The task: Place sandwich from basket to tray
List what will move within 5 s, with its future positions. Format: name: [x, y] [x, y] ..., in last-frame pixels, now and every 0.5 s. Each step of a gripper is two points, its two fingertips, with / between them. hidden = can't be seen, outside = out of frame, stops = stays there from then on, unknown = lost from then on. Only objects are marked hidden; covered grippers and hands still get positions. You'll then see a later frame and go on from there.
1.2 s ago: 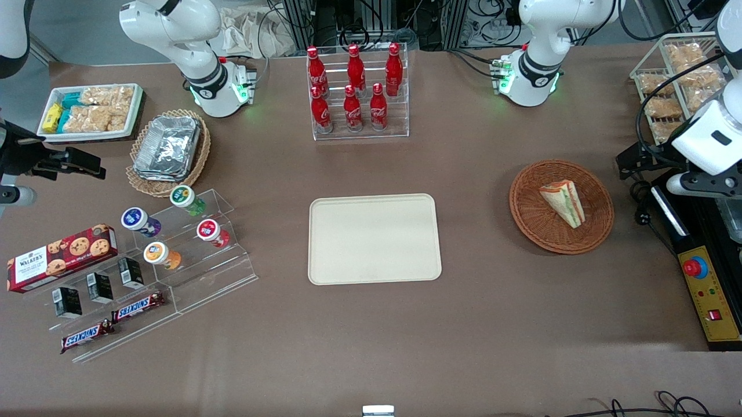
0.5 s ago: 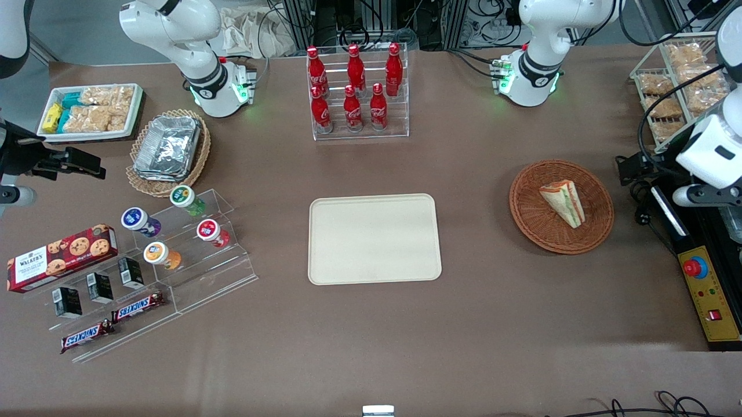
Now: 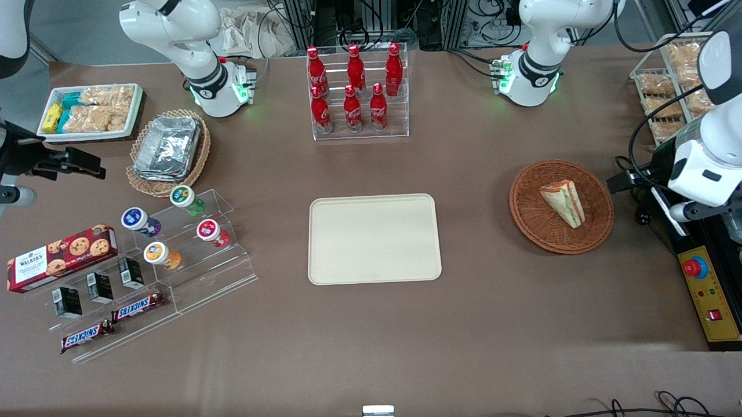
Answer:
wrapped triangular sandwich: [563, 203] [563, 203] [563, 203] [564, 203] [564, 203] [565, 203] [576, 201] [602, 197] [589, 199] [507, 216] [453, 228]
gripper: [612, 191]/[655, 178] [597, 192]/[633, 173] [565, 206]/[591, 183] [564, 202]/[588, 179] [559, 198]/[581, 177] [555, 201]/[576, 183] [567, 201]/[576, 193] [603, 193]/[610, 188] [586, 191]/[596, 188] [494, 198]/[504, 198] [445, 213]/[455, 213]

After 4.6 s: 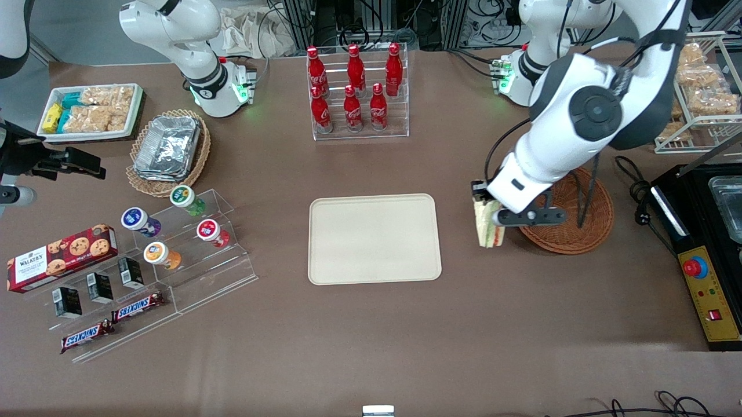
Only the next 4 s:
wrapped triangular sandwich: [489, 220] [443, 230] [435, 235] [427, 239] stops
gripper: [483, 203]/[493, 203] [438, 214]/[447, 215] [416, 226]/[424, 227] [417, 230]/[425, 230] [419, 233]/[426, 232] [408, 234]/[436, 232] [421, 237]/[455, 232] [478, 224]/[517, 221] [578, 201]/[623, 206]

